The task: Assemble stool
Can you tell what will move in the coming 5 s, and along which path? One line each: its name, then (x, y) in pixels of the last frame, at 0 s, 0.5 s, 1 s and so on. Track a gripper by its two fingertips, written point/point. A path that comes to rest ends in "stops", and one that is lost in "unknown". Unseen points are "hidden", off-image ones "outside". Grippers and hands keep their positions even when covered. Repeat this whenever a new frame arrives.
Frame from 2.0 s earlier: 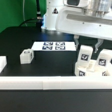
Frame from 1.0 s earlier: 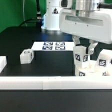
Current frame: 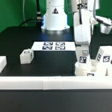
white stool leg: (83, 59) (83, 59) (83, 59) (83, 59) (83, 59) (83, 59) (83, 59) (83, 59) (83, 59) (82, 60) (87, 60)
white stool leg: (104, 58) (104, 58) (104, 58) (104, 58) (104, 58) (104, 58) (104, 58) (104, 58) (104, 58) (103, 59) (102, 57)
gripper: (87, 51)/(87, 55) (90, 43)/(91, 48) (86, 42)/(98, 45) (78, 43)/(99, 44) (76, 45)/(99, 43) (77, 46)/(98, 43) (76, 49)/(91, 45) (77, 54)/(85, 48) (79, 56)/(85, 50) (80, 55)/(84, 52) (80, 54)/(88, 52)

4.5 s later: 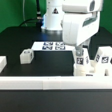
white stool leg: (82, 60) (87, 60) (91, 60) (96, 61) (101, 60) (104, 60) (106, 61) (105, 60) (104, 60) (101, 59) (101, 59)
white stool leg: (103, 59) (102, 57) (101, 56) (98, 54) (93, 55) (91, 55) (89, 55) (90, 53) (93, 50) (82, 53) (83, 53)
round white stool seat: (89, 70) (90, 70) (90, 70) (91, 70) (91, 70) (92, 70) (92, 70) (91, 68) (90, 65) (87, 69) (87, 69)
gripper: (80, 55)/(84, 52) (80, 54)/(88, 52) (84, 53)/(95, 53) (93, 53)/(104, 54) (97, 52)/(107, 54) (102, 52)/(109, 54) (108, 51)/(109, 54) (110, 52)/(107, 54) outside/(109, 53) (106, 39)/(100, 40) (99, 33)/(93, 33)

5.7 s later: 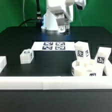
gripper: (68, 35)/(65, 33) (61, 37)/(66, 36) (55, 38)/(68, 36) (42, 39)/(61, 39) (23, 40)/(44, 40) (11, 45)/(30, 46) (13, 50)/(31, 49) (14, 51)/(32, 50) (13, 52)/(30, 52) (15, 52)/(32, 52) (18, 52)/(34, 52)

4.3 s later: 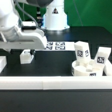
white stool leg: (27, 56) (27, 56) (27, 56) (27, 56) (27, 55) (28, 53) (31, 51) (33, 50) (36, 50) (42, 49) (56, 48)
gripper: (13, 53)/(30, 54) (17, 52)/(33, 52) (17, 56)/(34, 56) (18, 58)/(32, 59) (21, 58)/(29, 58) (24, 49)/(33, 50) (21, 55)/(31, 57) (27, 46)/(37, 47) (33, 44)/(44, 45) (38, 41)/(49, 42) (54, 38)/(66, 38)

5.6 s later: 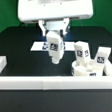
white stool leg: (55, 47) (67, 45) (71, 47) (74, 50) (77, 52) (79, 55) (80, 57) (79, 58) stops
gripper: (49, 37)/(61, 36) (64, 34)/(76, 32) (67, 37)/(79, 35) (71, 39)/(83, 37) (72, 44)/(83, 42) (74, 46)/(85, 44) (74, 49)/(84, 47) (73, 50)/(84, 48) (69, 46)/(90, 43) (67, 35)/(91, 30) (68, 38)/(91, 33)

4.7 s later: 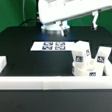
white stool leg: (102, 58) (102, 58) (102, 58) (102, 58) (102, 58) (102, 58) (102, 59) (102, 59) (103, 60) (105, 60) (104, 58)
white stool leg: (83, 53) (83, 53) (83, 53) (83, 53) (83, 53) (83, 53) (83, 53) (83, 54) (86, 54) (86, 53) (83, 54)
white stool leg: (79, 58) (79, 58) (79, 58) (79, 58) (79, 58) (79, 58) (79, 59) (79, 59) (81, 58) (84, 58) (87, 58)
round white stool seat: (88, 68) (88, 68) (88, 68) (88, 68) (88, 68) (88, 68) (88, 69) (88, 69) (90, 70) stops
gripper: (68, 36)/(91, 31) (66, 40)/(89, 34) (67, 41)/(89, 35) (71, 46)/(89, 38) (76, 49)/(87, 41) (79, 53)/(83, 44) (79, 57)/(83, 47) (80, 54)/(82, 49) (80, 54)/(86, 49) (81, 53)/(91, 50) (80, 53)/(92, 50)

